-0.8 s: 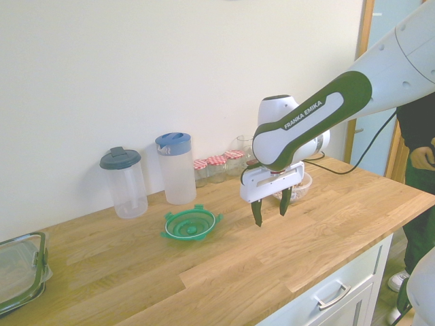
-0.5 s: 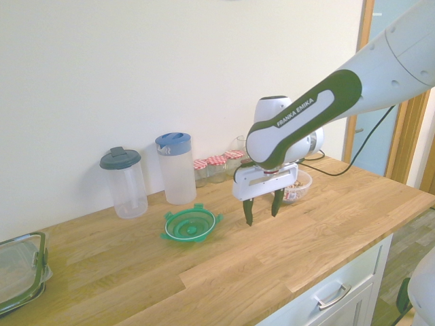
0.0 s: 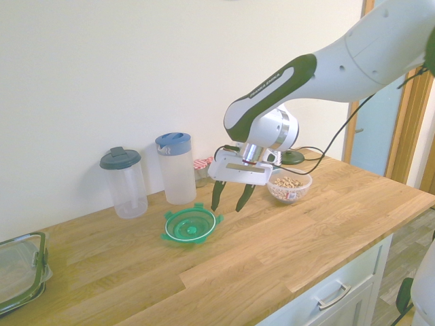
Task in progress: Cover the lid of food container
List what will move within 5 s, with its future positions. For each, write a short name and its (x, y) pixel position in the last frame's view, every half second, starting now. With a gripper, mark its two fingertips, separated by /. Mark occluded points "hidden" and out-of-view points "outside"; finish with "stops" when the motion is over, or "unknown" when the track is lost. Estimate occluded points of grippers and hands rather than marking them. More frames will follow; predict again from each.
green round lid: (191, 225) (191, 225) (191, 225) (191, 225) (191, 225) (191, 225) (191, 225) (192, 226) (200, 206) (238, 174) (283, 148)
robot gripper: (213, 211)/(237, 211) (206, 205)/(228, 209) (193, 212)/(215, 217) (188, 213)/(210, 219) (188, 213)/(210, 219) (193, 217)/(212, 221) (202, 223)/(213, 224) (205, 226)/(211, 225) (213, 202)/(217, 200) (247, 164)/(250, 162) (288, 135)/(289, 133)

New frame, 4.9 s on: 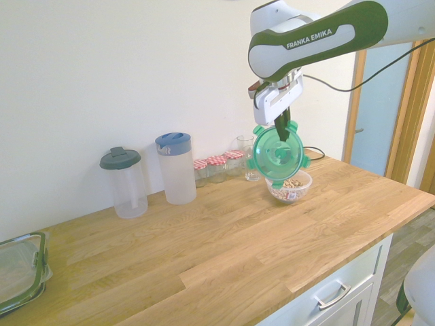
green round lid: (278, 154) (297, 131) (302, 133) (302, 147) (302, 155) (300, 161) (297, 162) (292, 165) (287, 169) (283, 175) (283, 178)
robot gripper: (283, 141)/(286, 138) (299, 118)/(298, 119) (300, 123)/(298, 125) (296, 139)/(294, 142) (294, 148)/(292, 152) (291, 156)/(289, 160) (288, 157)/(287, 161) (283, 160)/(282, 164) (279, 164)/(277, 168) (279, 166)/(275, 184) (279, 169)/(267, 191)

